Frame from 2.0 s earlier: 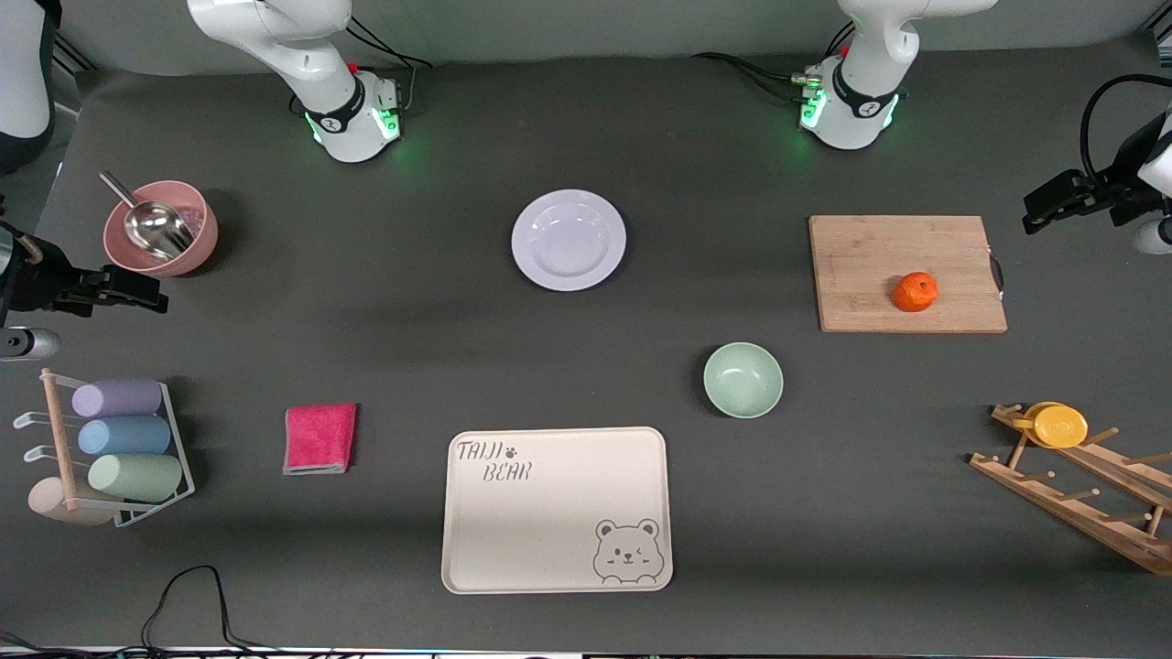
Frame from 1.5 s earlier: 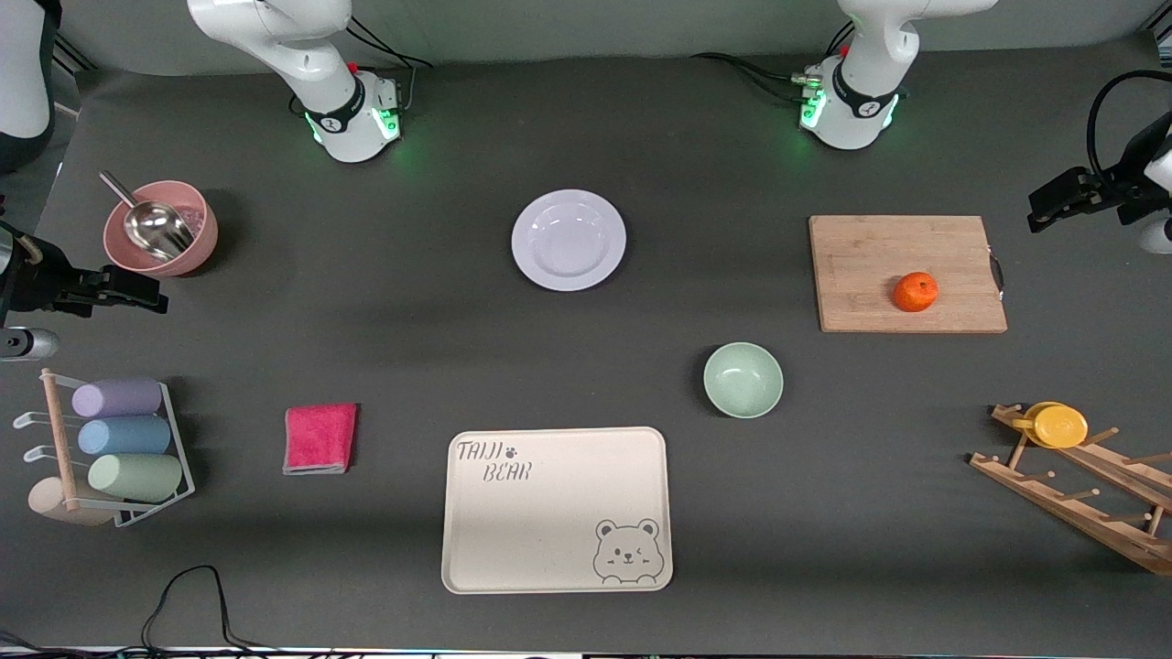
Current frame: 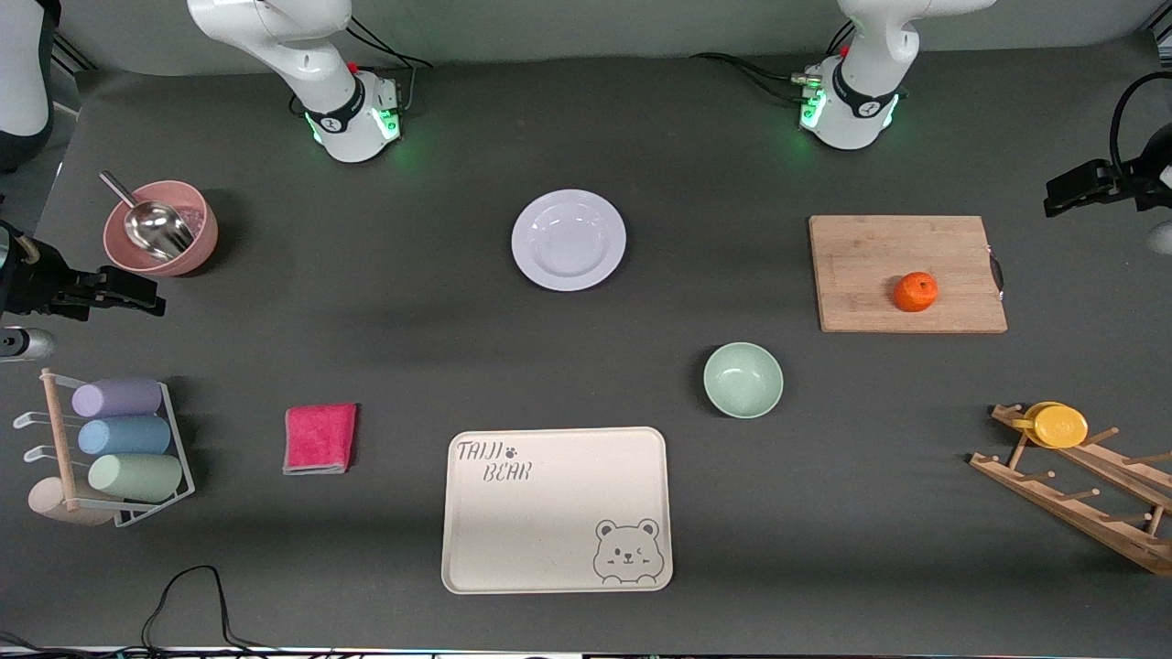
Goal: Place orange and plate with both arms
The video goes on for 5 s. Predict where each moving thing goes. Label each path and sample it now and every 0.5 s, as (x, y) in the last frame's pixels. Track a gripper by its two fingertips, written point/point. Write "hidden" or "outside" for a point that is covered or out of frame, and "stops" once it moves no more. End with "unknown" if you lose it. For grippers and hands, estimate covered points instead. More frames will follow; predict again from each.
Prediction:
orange: (916, 291) (916, 291) (916, 291) (916, 291) (916, 291) (916, 291) (916, 291) (917, 293) (933, 296) (935, 261) (935, 224)
robot's left gripper: (1051, 209)/(1136, 203) (1021, 170)/(1099, 164) (979, 180)/(1048, 175) (947, 235)/(1004, 229) (915, 273)/(966, 267) (899, 285)/(947, 280) (897, 287)/(945, 282) (900, 289)/(933, 286) (911, 292)/(946, 289) (1004, 230)/(1050, 224) (1026, 183)/(1076, 178)
robot's right gripper: (90, 314)/(160, 309) (90, 314)/(159, 309) (89, 313)/(159, 308) (89, 265)/(158, 259) (105, 202)/(172, 195) (139, 197)/(202, 188) (253, 208)/(295, 191) (354, 225)/(374, 199) (401, 236)/(407, 213) (427, 245)/(427, 224) (436, 245)/(436, 226)

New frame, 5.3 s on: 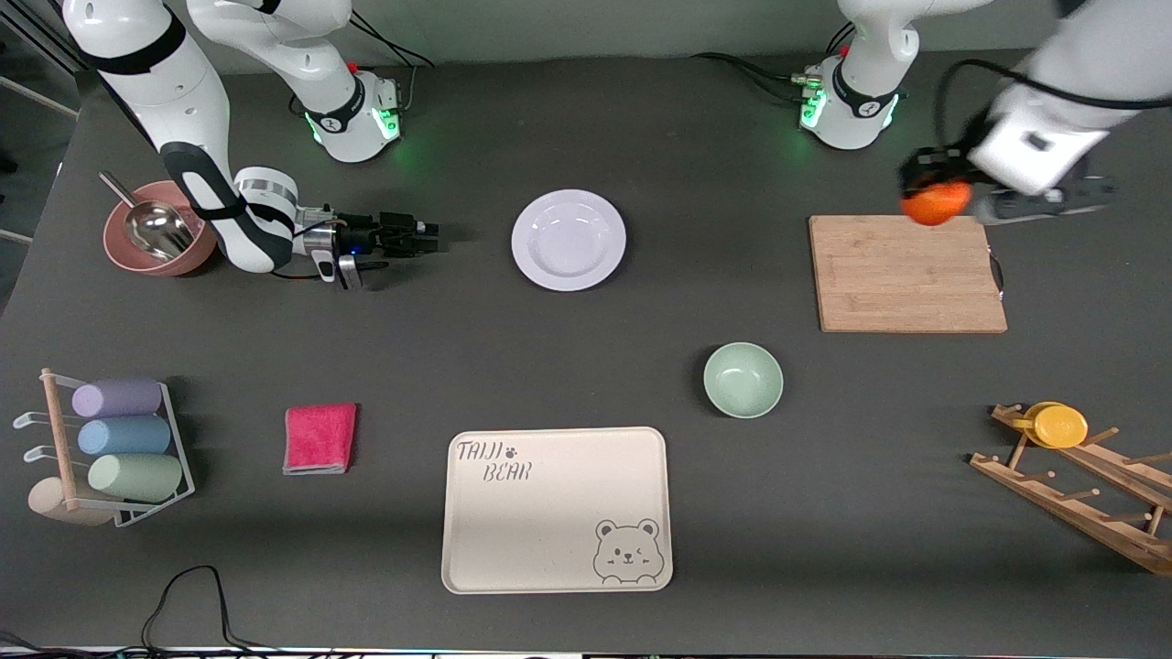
orange: (936, 200) (765, 213) (661, 221) hidden hidden (584, 246) stops
robot's left gripper: (912, 192)/(959, 185) (710, 204)/(753, 195) (617, 228)/(654, 220) (581, 244)/(614, 236) (571, 245)/(602, 237) (561, 238)/(591, 230) (553, 241)/(596, 229) (555, 251)/(598, 238) (603, 306)/(651, 289) (717, 332)/(773, 317) (857, 318)/(923, 307)
robot's right gripper: (440, 244)/(440, 230) (443, 243)/(443, 232) (444, 246)/(445, 236) (444, 246)/(445, 237) (444, 246)/(445, 237) (446, 247)/(447, 237) (448, 248)/(449, 238) (456, 249)/(457, 240) (466, 251)/(467, 241) (494, 252)/(495, 242) (519, 256)/(521, 246)

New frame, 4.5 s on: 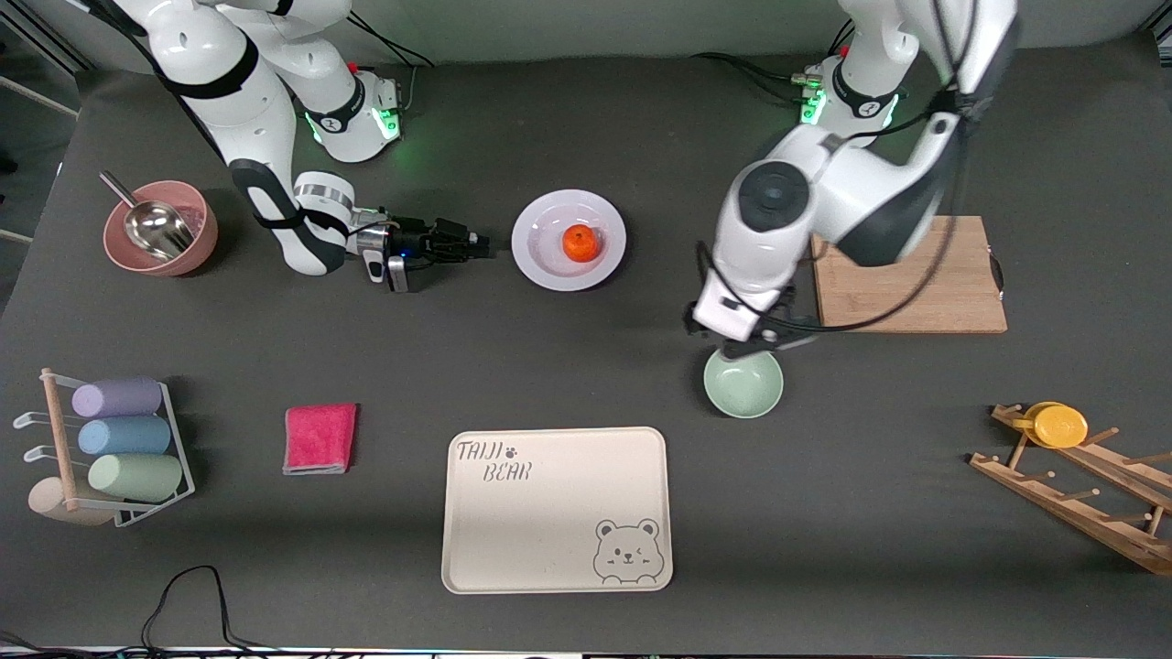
orange: (580, 243) (580, 243) (580, 243) (584, 248) (583, 244) (580, 294) (578, 381) (579, 464) (572, 478) (566, 489) (565, 489)
pale lavender plate: (568, 240) (568, 240) (569, 240) (573, 243) (570, 240) (567, 289) (565, 374) (566, 455) (559, 470) (553, 481) (553, 481)
robot's left gripper: (705, 331)/(761, 315) (844, 320)/(910, 309) (981, 295)/(1051, 284) (1013, 280)/(1086, 269) (1017, 273)/(1091, 262) (1012, 272)/(1087, 261) stops
robot's right gripper: (492, 251)/(493, 242) (518, 256)/(519, 246) (527, 256)/(528, 251) (529, 257)/(529, 256) (530, 252)/(530, 251) (515, 289)/(515, 287) (504, 397)/(504, 396) (510, 476)/(510, 476) (507, 493)/(507, 493) stops

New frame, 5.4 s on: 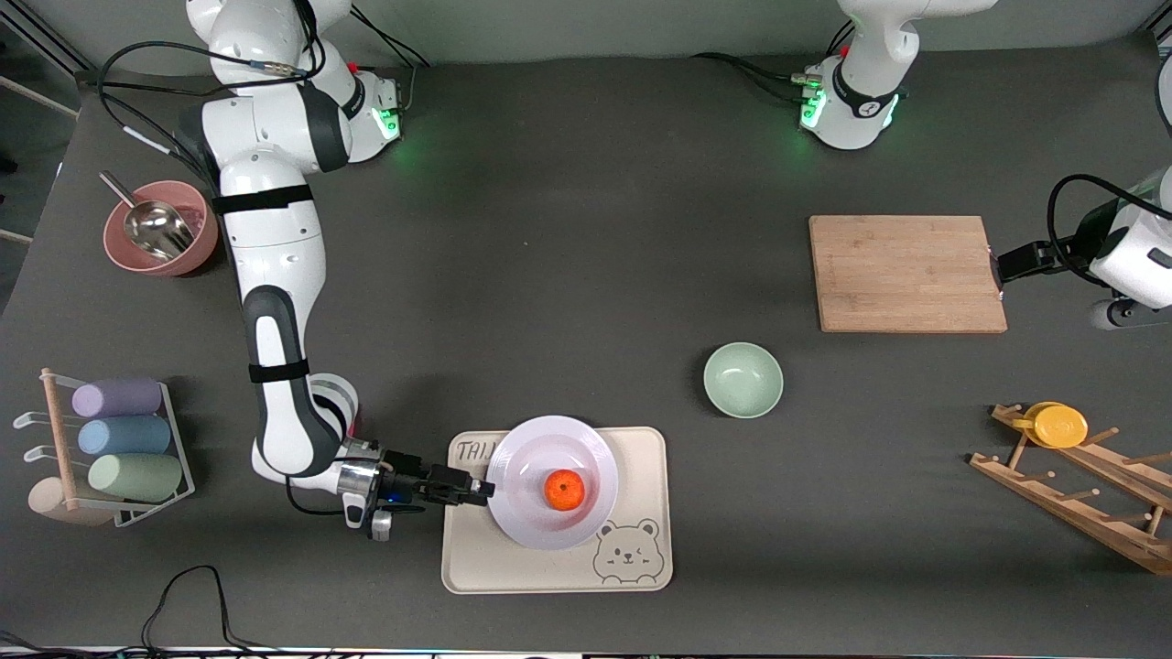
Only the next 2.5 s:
robot's right gripper: (490, 501)/(497, 492) (414, 481)/(431, 475) (265, 426)/(302, 409) (141, 339)/(196, 329) (116, 309)/(181, 303) (109, 307)/(175, 302)

